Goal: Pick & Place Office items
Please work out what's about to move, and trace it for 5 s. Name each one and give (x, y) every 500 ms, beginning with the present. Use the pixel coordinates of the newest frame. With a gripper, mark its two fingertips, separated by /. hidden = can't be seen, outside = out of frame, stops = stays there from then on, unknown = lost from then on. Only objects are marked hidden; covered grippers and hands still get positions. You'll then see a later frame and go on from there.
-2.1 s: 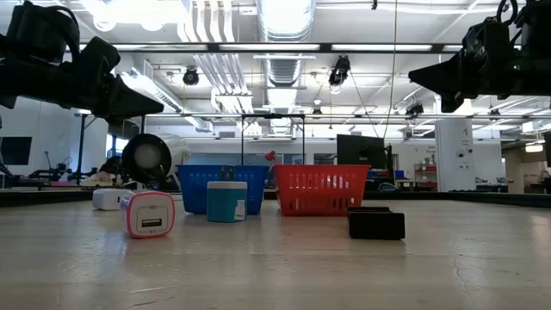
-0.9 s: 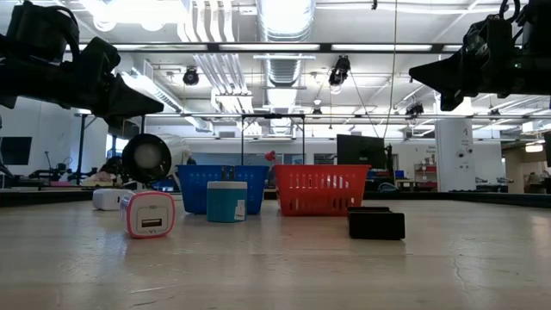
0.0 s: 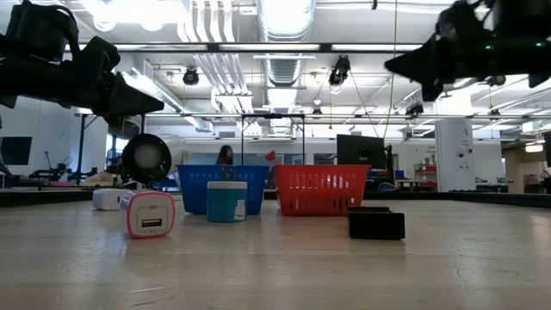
robot's right gripper: (384, 66)/(384, 66) (338, 122)/(338, 122) (308, 137)/(308, 137) (285, 167)/(286, 165) (295, 192)/(296, 189) (295, 200)/(295, 199) (292, 198)/(292, 197) (302, 195)/(303, 195) (281, 175)/(289, 179) (279, 181)/(290, 184) (277, 186)/(287, 188)

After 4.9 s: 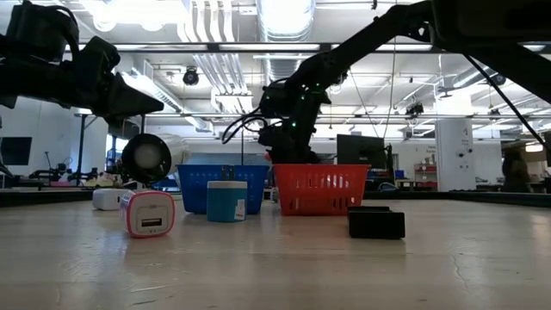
small gray-blue charger: (278, 195) (278, 195) (278, 195) hidden hidden (301, 49) (346, 14) (381, 31) (402, 51) (369, 80) (337, 109)
robot's right gripper: (276, 185)/(287, 187) (273, 186)/(283, 188) (274, 198)/(283, 200) (286, 200)/(291, 201) (274, 156)/(277, 159) (272, 20)/(271, 29) outside (408, 25)/(402, 33) (397, 48)/(392, 55) (367, 71)/(364, 77) (332, 99)/(330, 104)

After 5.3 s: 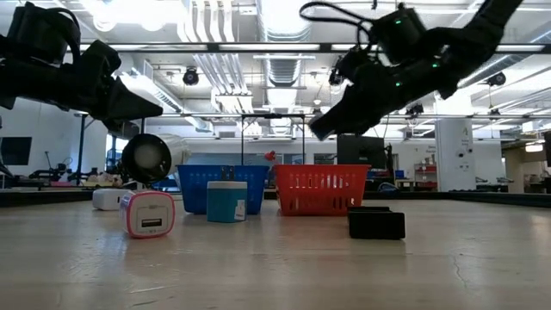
small gray-blue charger: (318, 127) (310, 159) hidden hidden hidden hidden hidden hidden hidden hidden hidden
robot's right gripper: (314, 128)/(313, 132) (305, 169)/(303, 170) (305, 179)/(302, 179) (304, 171)/(301, 172) (309, 70)/(308, 75) (398, 11)/(396, 14) outside outside outside outside (440, 26)/(440, 26)

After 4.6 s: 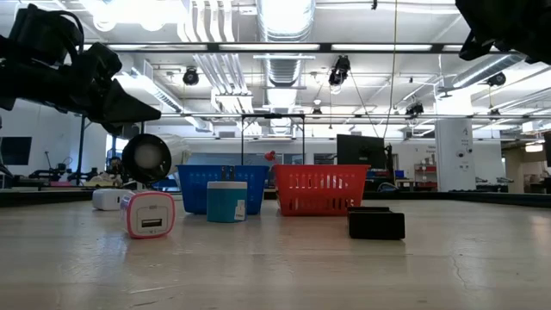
robot's right gripper: outside (440, 27)/(440, 27) (437, 31)/(437, 31) (437, 31)/(437, 31) (436, 33)/(436, 33) (426, 50)/(426, 50) (418, 55)/(418, 55) (390, 60)/(390, 60) (364, 75)/(364, 75) (362, 118)/(362, 118) (357, 133)/(357, 133)

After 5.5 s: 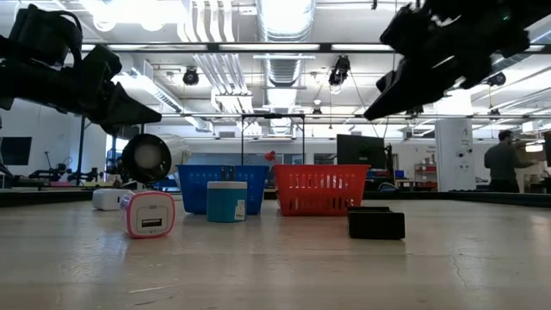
black rectangular holder: (376, 223) (376, 223) (376, 223) (373, 223) (369, 223) (366, 223) (359, 130) (352, 38) (368, 2) (399, 4) (413, 12)
robot's right gripper: (368, 117)/(368, 117) (362, 57)/(362, 57) (358, 97)/(334, 102) (415, 168)/(354, 170) (410, 217)/(355, 213) (409, 230)/(373, 228) (383, 139)/(349, 142) outside/(315, 4) outside (395, 11)/(390, 18) (423, 23)/(417, 30)

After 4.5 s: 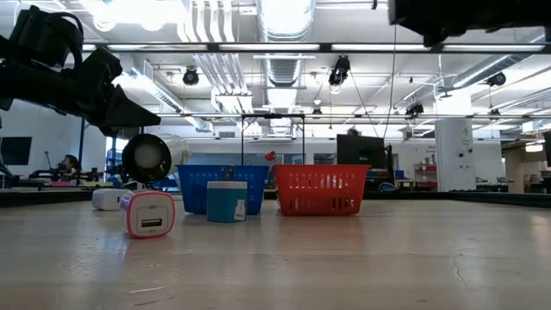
black rectangular holder: (399, 4) (413, 12) (427, 19) (427, 21) (357, 13) (314, 3) (298, 8) (295, 7) stops
robot's left gripper: (159, 122)/(159, 121) (159, 122)/(159, 121) (159, 122)/(159, 121) (160, 116)/(160, 116) (162, 109)/(162, 108) (158, 47)/(158, 46) (182, 14)/(176, 1) outside (283, 2)/outside (293, 3)/outside outside
robot's right gripper: (395, 11)/(390, 18) (423, 23)/(417, 30) (425, 29)/(419, 37) (421, 27)/(416, 36) (353, 23)/(350, 31) outside (290, 12)/(289, 21) (288, 10)/(287, 19) stops

